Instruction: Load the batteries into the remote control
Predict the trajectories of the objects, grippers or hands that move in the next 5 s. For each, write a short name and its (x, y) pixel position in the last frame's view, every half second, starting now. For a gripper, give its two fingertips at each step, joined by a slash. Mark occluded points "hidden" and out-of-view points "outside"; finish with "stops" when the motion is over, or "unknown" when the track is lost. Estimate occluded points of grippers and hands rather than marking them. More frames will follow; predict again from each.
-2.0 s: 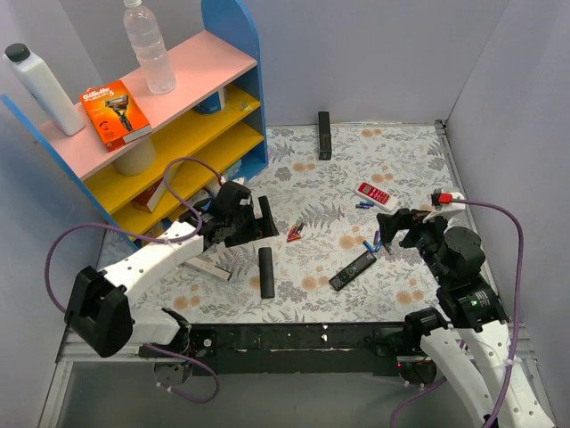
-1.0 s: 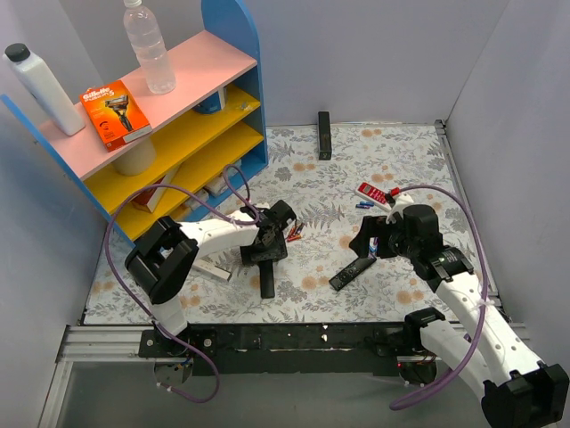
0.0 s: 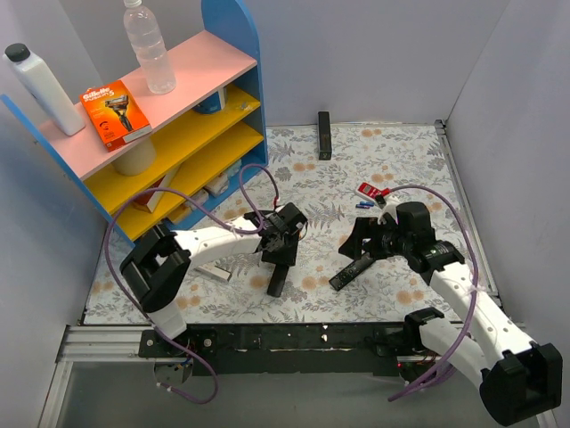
plain black remote control: (281, 272) (302, 271) (309, 269) (311, 265) (314, 242) (316, 219) (317, 216) (315, 215) (308, 214) (297, 215) (292, 215)
black battery cover: hidden hidden hidden hidden (337, 235) (340, 219) (341, 218) (339, 219) (331, 222) (318, 227) (312, 229)
robot's left gripper: (277, 262)/(290, 264) (306, 257)/(315, 265) (314, 259)/(321, 269) (314, 257)/(322, 267) (274, 221)/(304, 228) (269, 229)/(281, 216) (297, 209)/(305, 198) (304, 202)/(305, 201) (290, 198)/(291, 196) (295, 204)/(297, 202) (295, 208)/(298, 206)
robot's right gripper: (340, 249)/(362, 247) (324, 245)/(340, 248) (318, 245)/(330, 248) (321, 250)/(322, 251) (324, 232)/(325, 232) (332, 211)/(332, 212) (333, 207)/(333, 208) (334, 210)/(334, 211) (326, 217)/(337, 218) (318, 225)/(334, 201) (305, 241)/(314, 215)

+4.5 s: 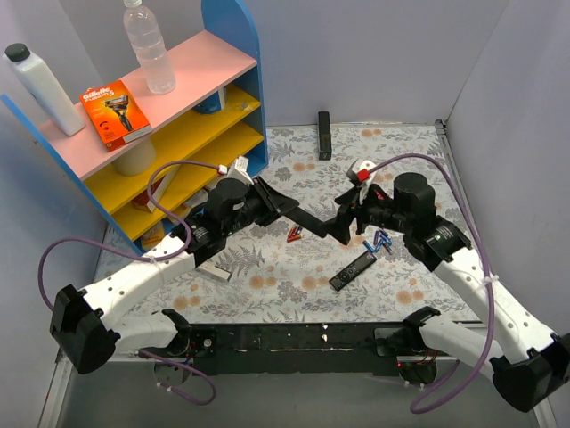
plain black remote control: (297, 215) (292, 215) (290, 213) (287, 213) (267, 190) (254, 211) (257, 230) (263, 232) (265, 233) (268, 237) (268, 237)
black battery cover: (318, 227) (312, 229) (310, 228) (307, 227) (322, 249) (331, 251) (336, 254) stops
robot's left gripper: (294, 204)/(297, 202) (295, 208)/(298, 206) (295, 207)/(298, 206) (288, 205)/(291, 203) (260, 180)/(263, 178) (250, 197)/(253, 195) (253, 218)/(256, 217) (261, 220)/(263, 219) (262, 220)/(264, 220) (265, 224)/(267, 224) (265, 224)/(267, 224)
robot's right gripper: (319, 224)/(334, 201) (305, 241)/(315, 215) (304, 236)/(311, 217) (303, 233)/(307, 221) (312, 253)/(315, 241) (322, 250)/(329, 241) (328, 252)/(337, 246) (323, 256)/(347, 244) (349, 222)/(376, 220) (373, 227)/(383, 229) (375, 234)/(380, 235)

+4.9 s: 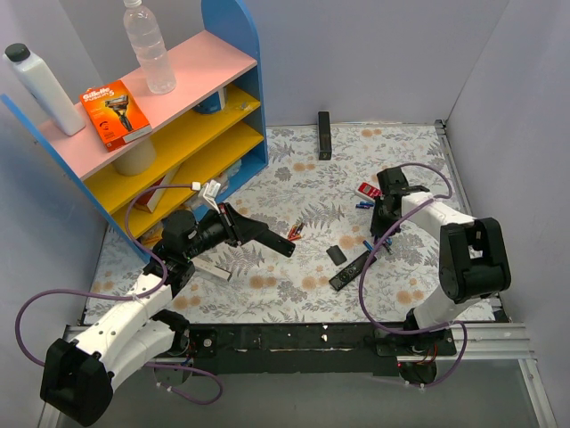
plain black remote control: (268, 237) (268, 237) (272, 234) (275, 231) (277, 228) stops
blue and purple battery: (377, 237) (377, 237) (354, 227) (332, 217) (302, 230) (294, 235) stops
robot's left gripper: (265, 224)/(267, 224) (265, 225)/(267, 225) (266, 225)/(268, 225) (271, 220)/(273, 219) (276, 214)/(277, 214) stops
robot's right gripper: (375, 234)/(380, 235) (375, 233)/(380, 234) (374, 227)/(374, 227) (333, 201)/(333, 200) (298, 224)/(298, 224) (291, 230)/(291, 229) (289, 231)/(290, 230) (290, 233)/(290, 232) (288, 236)/(290, 231) (287, 240)/(290, 232) (286, 240)/(291, 225)

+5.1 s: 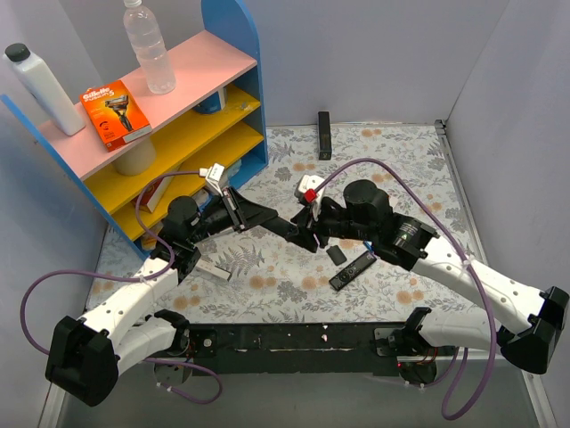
plain black remote control: (278, 226) (278, 227) (278, 227) (278, 227) (277, 226) (276, 224) (276, 223) (273, 231) (271, 237) stops
blue and purple battery: (294, 238) (295, 239) (295, 240) (295, 240) (294, 239) hidden hidden (289, 243) (288, 247) stops
robot's left gripper: (276, 211)/(277, 211) (276, 214)/(277, 213) (276, 214)/(277, 213) (276, 214)/(277, 213) (276, 213)/(277, 212) (275, 211)/(276, 210) (275, 209)/(276, 208) (269, 218)/(271, 217) (267, 224)/(269, 223) stops
robot's right gripper: (285, 236)/(291, 220) (283, 224)/(287, 217) (285, 232)/(288, 226) (284, 232)/(286, 229) (284, 231)/(285, 230) (285, 230)/(286, 229) (285, 229)/(286, 227) (285, 232)/(295, 217) (343, 203)/(360, 196) (350, 205)/(365, 201) (347, 202)/(360, 199)

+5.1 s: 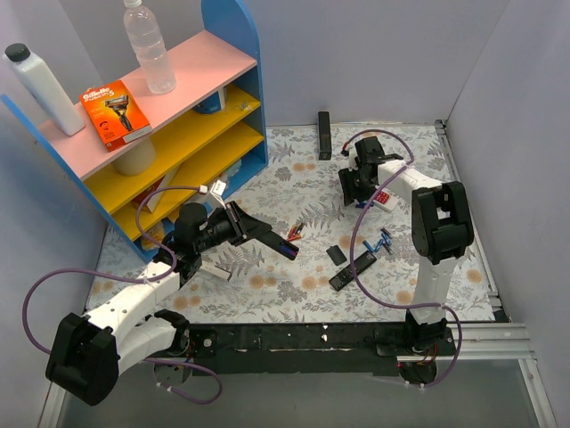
blue and purple battery: (362, 207) (362, 207) hidden hidden (371, 222) hidden hidden hidden hidden (318, 229) (298, 245)
robot's right gripper: (346, 204)/(358, 201) (343, 207)/(355, 204) (346, 214)/(358, 211) (353, 213)/(368, 212) (363, 218)/(376, 224) (366, 217)/(375, 222) (368, 218)/(374, 221) (368, 219)/(371, 220) (365, 232)/(367, 232) (327, 229)/(329, 228) (300, 247)/(301, 245)

